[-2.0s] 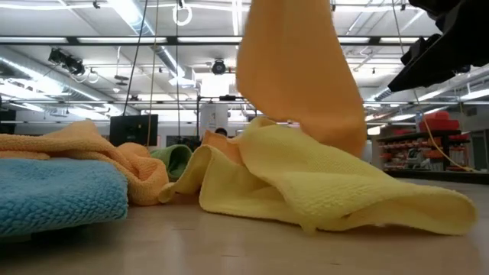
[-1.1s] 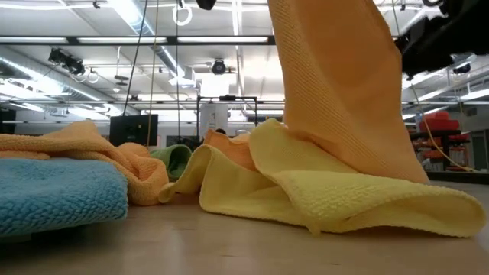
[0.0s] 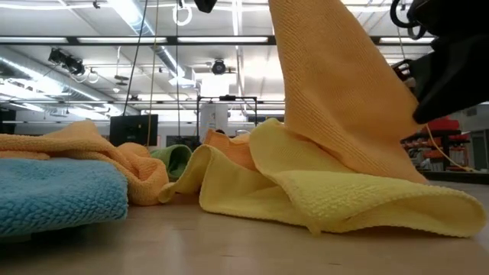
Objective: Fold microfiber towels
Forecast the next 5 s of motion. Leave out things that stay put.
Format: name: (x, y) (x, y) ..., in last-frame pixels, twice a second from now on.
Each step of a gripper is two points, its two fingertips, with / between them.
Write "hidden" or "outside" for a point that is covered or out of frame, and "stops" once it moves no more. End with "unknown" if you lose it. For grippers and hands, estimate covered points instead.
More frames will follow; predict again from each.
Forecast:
orange microfiber towel: (342, 95) (343, 95) (366, 95) (402, 95) (298, 11) (371, 84) (363, 84) (382, 94) (362, 87) (332, 76) (356, 85)
robot's right gripper: (415, 122)/(407, 123) (413, 129)/(406, 129) (417, 128)/(417, 128) outside outside (412, 23)/(411, 23) (404, 25)/(403, 26) outside outside outside (443, 34)/(440, 35)

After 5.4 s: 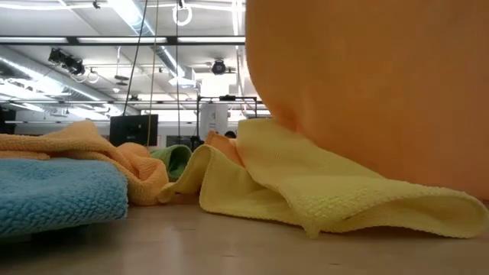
orange microfiber towel: (374, 92) (363, 88) (355, 88) (359, 103) (381, 137) (404, 170) (413, 186) (413, 189) (413, 189) (411, 177) (404, 168)
robot's left gripper: outside outside outside outside outside outside outside (442, 91)/outside (390, 125)/(416, 128) (348, 155)/(365, 161) (356, 151)/(375, 155)
robot's right gripper: outside outside outside outside outside outside outside outside/(455, 99) (384, 186)/(365, 173) (370, 123)/(346, 123) (309, 80)/(298, 88)

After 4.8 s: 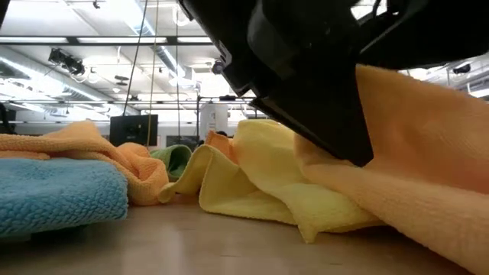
orange microfiber towel: (409, 164) (398, 171) (395, 169) (393, 169) (400, 150) (370, 166) (338, 193) stops
robot's left gripper: (349, 154)/(367, 160) (357, 131)/(376, 134) (350, 89)/(368, 90) (344, 104)/(361, 106) (323, 104)/(337, 106) (314, 14)/(324, 4) (295, 52)/(302, 49) (243, 86)/(238, 94) (245, 92)/(219, 116) (236, 102)/(213, 120) (257, 130)/(234, 151)
robot's right gripper: (345, 74)/(323, 80) (304, 88)/(293, 96) (336, 68)/(318, 79) (370, 127)/(356, 127) (379, 135)/(351, 142) (286, 23)/(270, 40) (282, 101)/(272, 110) (403, 111)/(370, 119) (477, 102)/(424, 110) (472, 100)/(421, 108) (480, 97)/(427, 106)

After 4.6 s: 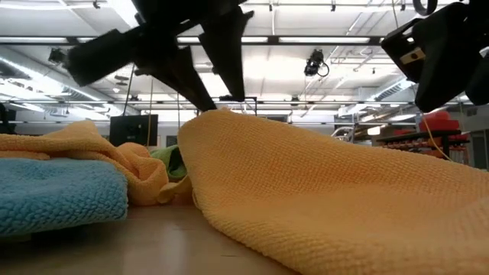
orange microfiber towel: (336, 195) (336, 195) (339, 193) (342, 192) (379, 178) (413, 169) (423, 174) stops
robot's left gripper: (243, 103)/(222, 121) (261, 117)/(239, 138) (268, 114)/(254, 130) (281, 125)/(281, 125) (359, 109)/(359, 110) (378, 131)/(378, 131) (375, 165)/(375, 165) (378, 175)/(379, 176) (369, 168)/(379, 175) (398, 95)/(417, 94) (426, 70)/(475, 49)
robot's right gripper: (472, 100)/(421, 108) (477, 97)/(425, 105) outside/(447, 88) outside/(482, 57) outside outside outside outside outside outside outside

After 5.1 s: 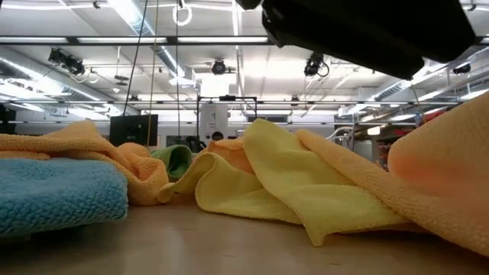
robot's left gripper: (419, 68)/(466, 47) (418, 58)/(464, 32) (419, 57)/(460, 34) (421, 57)/(458, 35) (421, 56)/(457, 35) (422, 56)/(456, 36) (421, 58)/(454, 40) (422, 57)/(454, 40) (420, 59)/(453, 40) (418, 64)/(449, 47) (413, 69)/(442, 55)
robot's right gripper: outside outside outside outside outside outside outside outside/(470, 108) outside/(468, 119) (452, 161)/(422, 123) (391, 195)/(356, 152)

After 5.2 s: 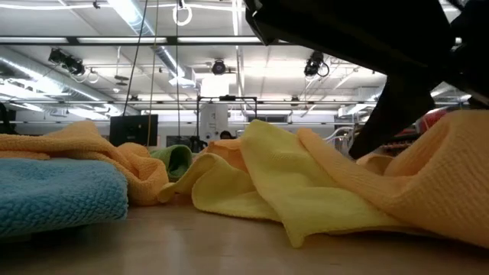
robot's left gripper: (414, 67)/(443, 53) (422, 76)/(453, 64) (421, 77)/(451, 65) (420, 78)/(450, 66) (420, 77)/(450, 66) (421, 75)/(450, 63) (421, 75)/(450, 63) (421, 75)/(450, 63) (421, 75)/(450, 63) (420, 75)/(451, 62) outside
robot's right gripper: (392, 197)/(354, 154) (469, 111)/(413, 91) outside/(464, 153) outside/(487, 184) outside outside outside outside outside outside outside

